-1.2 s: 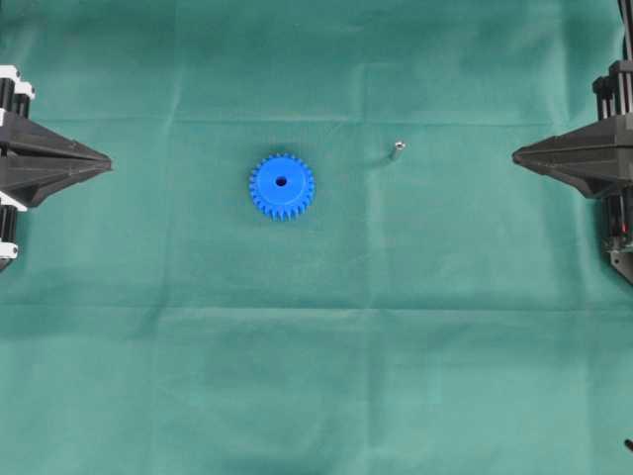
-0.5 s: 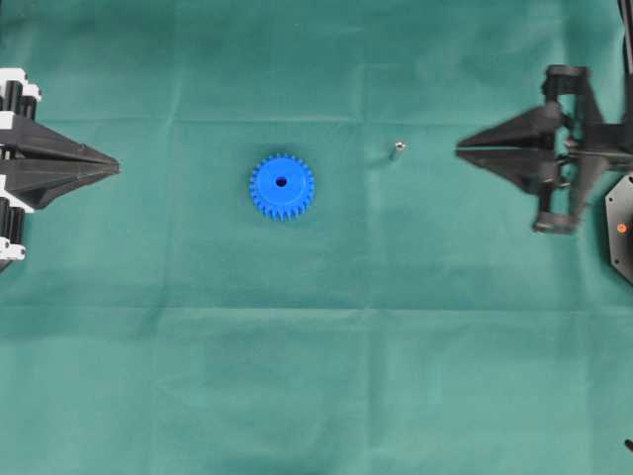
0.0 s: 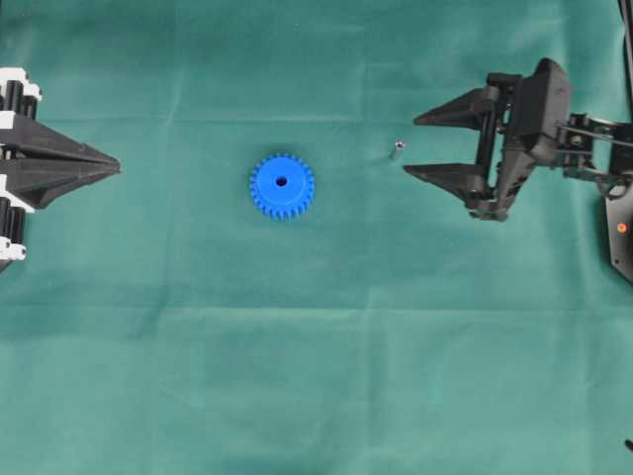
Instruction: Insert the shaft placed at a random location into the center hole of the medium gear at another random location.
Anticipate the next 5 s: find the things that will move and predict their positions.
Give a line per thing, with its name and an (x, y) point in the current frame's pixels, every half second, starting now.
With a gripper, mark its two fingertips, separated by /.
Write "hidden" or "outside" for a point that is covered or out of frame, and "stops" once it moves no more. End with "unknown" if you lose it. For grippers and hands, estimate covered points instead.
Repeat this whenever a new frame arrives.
small metal shaft: (398, 150) (398, 150) (396, 151) (397, 150) (402, 137) (397, 130) (349, 141) (291, 156) (281, 164) (280, 169) (280, 173)
right gripper: (413, 122)/(403, 167) (398, 128)/(386, 170) (390, 136)/(384, 159) (389, 139)/(386, 151) (394, 125)/(391, 137) (390, 118)/(387, 130) (341, 130)/(338, 143) (280, 146)/(278, 159) (270, 154)/(268, 167) (269, 159)/(267, 172) (268, 164)/(266, 177)

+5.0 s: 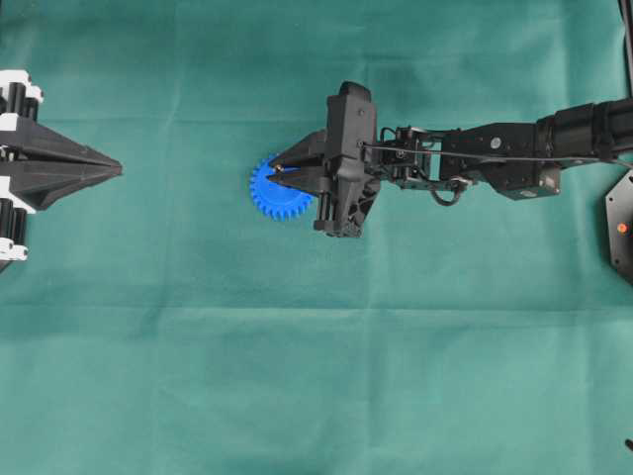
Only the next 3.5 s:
right gripper: (268, 164)/(266, 177) (270, 168)/(268, 181) (271, 171)/(269, 183) (272, 173)/(270, 185) (272, 162)/(267, 192) (271, 150)/(263, 200) (278, 135)/(271, 188) (296, 128)/(289, 183)

